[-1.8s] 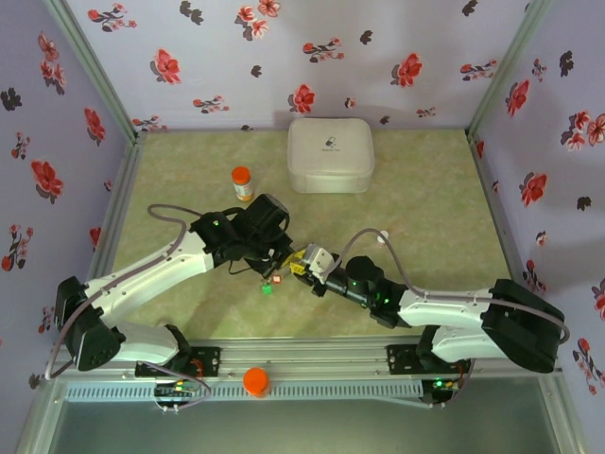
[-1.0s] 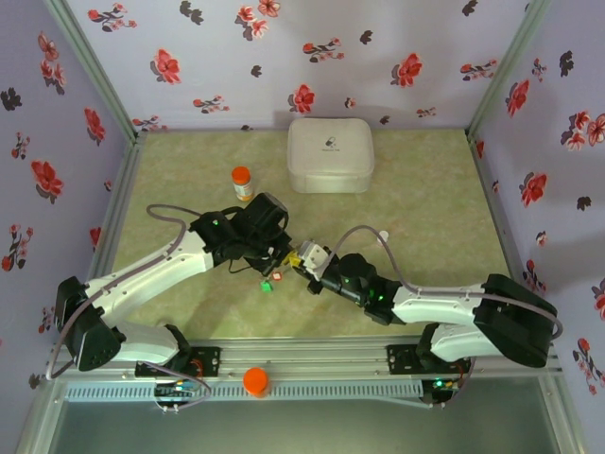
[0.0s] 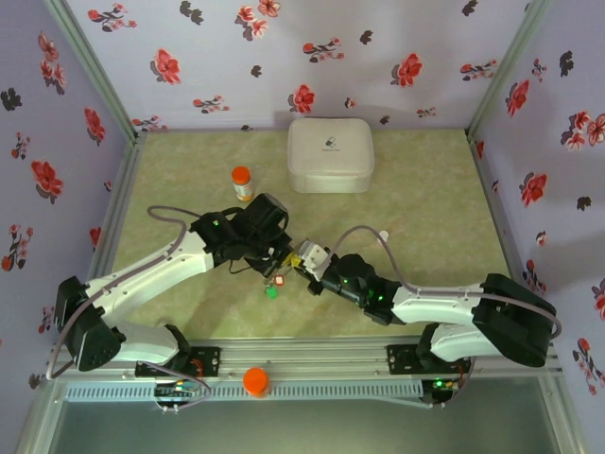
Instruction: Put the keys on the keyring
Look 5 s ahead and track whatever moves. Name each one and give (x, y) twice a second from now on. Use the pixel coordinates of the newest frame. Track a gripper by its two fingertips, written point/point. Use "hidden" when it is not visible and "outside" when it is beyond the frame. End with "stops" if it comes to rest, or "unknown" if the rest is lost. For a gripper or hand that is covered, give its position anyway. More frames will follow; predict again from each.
large metal keyring with tagged keys: (283, 265) (283, 265) (285, 266) (286, 267) (288, 267) (297, 268) (308, 271) (309, 276) (309, 279) (311, 276) (313, 274)
robot's left gripper: (290, 255)/(290, 255) (291, 257)/(291, 257) (291, 258)/(291, 258) (291, 258)/(291, 258) (288, 259)/(294, 251) (266, 205)/(282, 199) (278, 228)/(285, 241) (302, 260)/(302, 269) (310, 268)/(310, 274) (309, 271)/(309, 271) (313, 263)/(313, 263)
robot's right gripper: (295, 257)/(295, 257) (297, 264)/(301, 257) (294, 264)/(298, 256) (292, 260)/(294, 257) (291, 258)/(291, 258) (301, 257)/(301, 257) (315, 266)/(315, 266) (318, 273)/(318, 273) (315, 272)/(315, 271) (319, 268)/(321, 262) (318, 272)/(321, 265)

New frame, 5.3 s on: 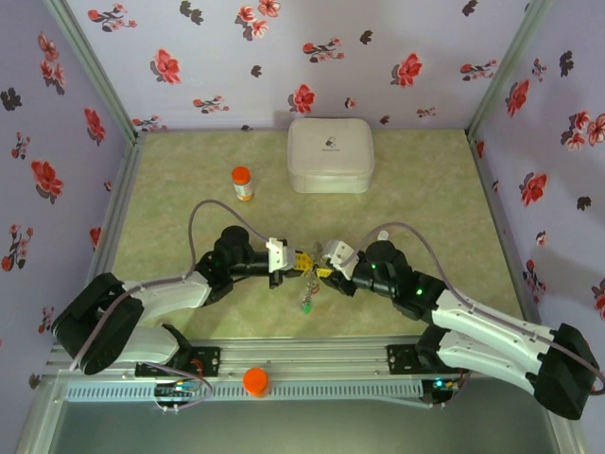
robot's right gripper: (319, 269)/(324, 258) (319, 267)/(321, 262) (320, 267)/(320, 267) (316, 267)/(317, 263) (318, 268)/(320, 262) (315, 268)/(315, 268) (315, 267)/(315, 266) (317, 268)/(319, 260) (320, 270)/(321, 266) (315, 267)/(316, 266) (321, 268)/(324, 260)

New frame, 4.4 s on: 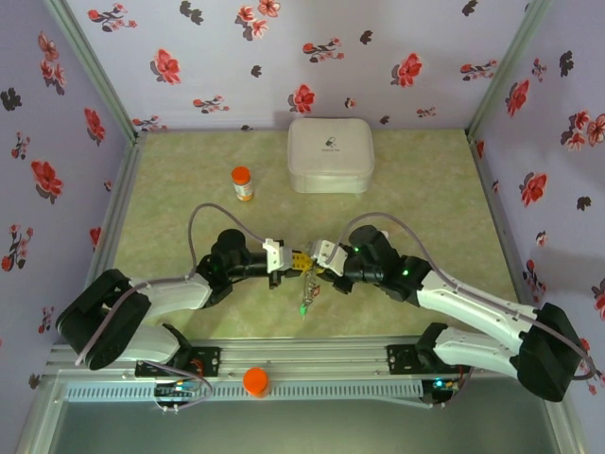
large metal keyring with tagged keys: (309, 275) (306, 276) (304, 276) (303, 276) (309, 278) (312, 276) (313, 274) (311, 272) (314, 275) (305, 274) (264, 271)
robot's left gripper: (313, 264)/(313, 264) (313, 263)/(313, 263) (313, 265)/(313, 265) (311, 266)/(311, 266) (313, 268)/(313, 268) (313, 269)/(313, 269) (313, 263)/(313, 263) (313, 263)/(313, 263) (311, 260)/(311, 260) (260, 215)/(285, 241) (170, 212)/(208, 209)
robot's right gripper: (316, 268)/(317, 267) (322, 267)/(324, 260) (319, 265)/(320, 264) (315, 268)/(316, 265) (319, 270)/(321, 261) (317, 271)/(319, 262) (317, 275)/(322, 263) (315, 265)/(316, 263) (320, 258)/(320, 257) (314, 256)/(314, 256) (274, 252)/(274, 251)

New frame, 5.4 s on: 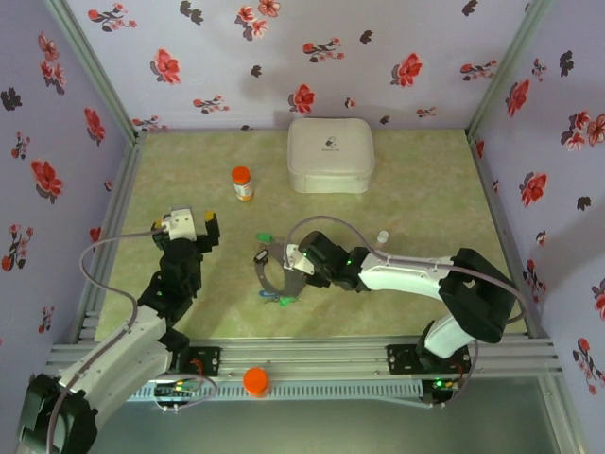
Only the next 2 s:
robot's left gripper: (168, 218)/(205, 212) (146, 227)/(182, 217) (151, 233)/(186, 225) (161, 221)/(195, 216) (167, 215)/(201, 213)
robot's right gripper: (311, 266)/(312, 259) (359, 227)/(377, 217) (400, 225)/(420, 224) (409, 206)/(431, 209) (407, 208)/(436, 212)

